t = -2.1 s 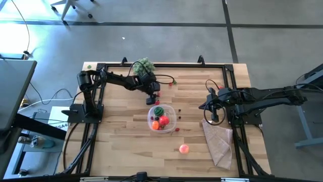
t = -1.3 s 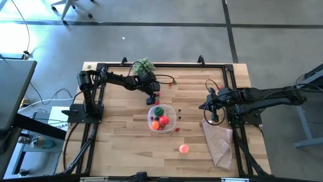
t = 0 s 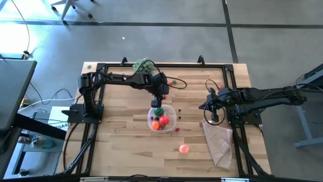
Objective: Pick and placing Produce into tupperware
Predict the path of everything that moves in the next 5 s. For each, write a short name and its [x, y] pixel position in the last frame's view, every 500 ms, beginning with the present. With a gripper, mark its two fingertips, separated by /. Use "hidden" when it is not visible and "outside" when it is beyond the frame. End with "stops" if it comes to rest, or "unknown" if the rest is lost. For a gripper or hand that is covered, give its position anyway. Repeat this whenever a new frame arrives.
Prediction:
small red strawberry: [164, 97] [165, 108] [166, 112] hidden hidden hidden [162, 124] stops
robot's left gripper: [165, 95]/[164, 99] [165, 106]/[164, 110] [168, 109]/[167, 113] [168, 111]/[167, 115] [168, 112]/[167, 116] [168, 111]/[167, 117] [170, 108]/[168, 115] [162, 99]/[161, 103] [158, 94]/[157, 97] [154, 93]/[154, 96] [156, 95]/[155, 100]

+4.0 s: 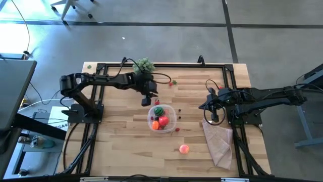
robot's left gripper: [158, 94]/[157, 97] [154, 93]/[154, 96] [156, 95]/[155, 100] [157, 97]/[156, 103] [157, 98]/[156, 105] [158, 100]/[157, 106] [159, 98]/[158, 104] [160, 97]/[159, 104] stops

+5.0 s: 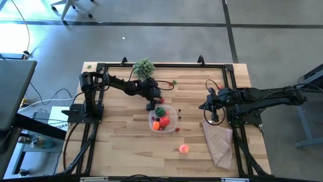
red strawberry: [161, 101] [162, 100] [162, 100] [164, 99] [174, 102] [176, 106] stops
robot's left gripper: [161, 99]/[161, 103] [161, 100]/[161, 103] [161, 98]/[161, 102] [162, 97]/[162, 100] [163, 96]/[162, 98] [163, 94]/[163, 99] [162, 92]/[162, 96] [150, 85]/[150, 88] [143, 88]/[143, 89] [140, 93]/[140, 94] [140, 98]/[140, 100]

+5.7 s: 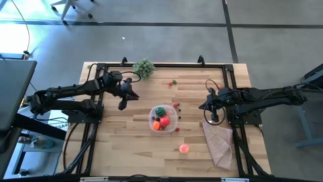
robot's right gripper: [199, 108]/[199, 108] [198, 107]/[198, 107] [194, 100]/[194, 100] [195, 76]/[196, 75] [182, 72]/[184, 70] [172, 83]/[173, 81] [170, 85]/[171, 83] [170, 86]/[171, 82] [169, 89]/[170, 84] stops

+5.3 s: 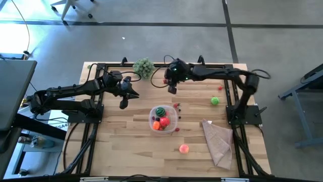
red radish with green leaves: [167, 81] [168, 101] hidden hidden hidden hidden [170, 111] stops
robot's right gripper: [165, 84]/[165, 81] [165, 103]/[166, 99] [169, 115]/[170, 112] [169, 116]/[170, 113] [169, 117]/[170, 112] [169, 113]/[170, 109] [178, 106]/[180, 101] [181, 105]/[182, 101] [178, 106]/[179, 101] [176, 109]/[178, 103] [175, 109]/[177, 103]

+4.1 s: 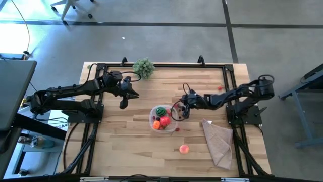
red strawberry: [176, 106] [176, 106] [176, 106] [176, 106] [176, 104] [174, 101] [172, 106] [169, 111] [170, 113] stops
robot's right gripper: [177, 107]/[179, 101] [176, 109]/[178, 103] [175, 108]/[177, 102] [176, 108]/[177, 103] [176, 106]/[177, 103] [174, 101]/[175, 97] [171, 103]/[172, 99] [170, 115]/[170, 111] [171, 117]/[171, 113] [171, 117]/[172, 112] [170, 116]/[171, 111]

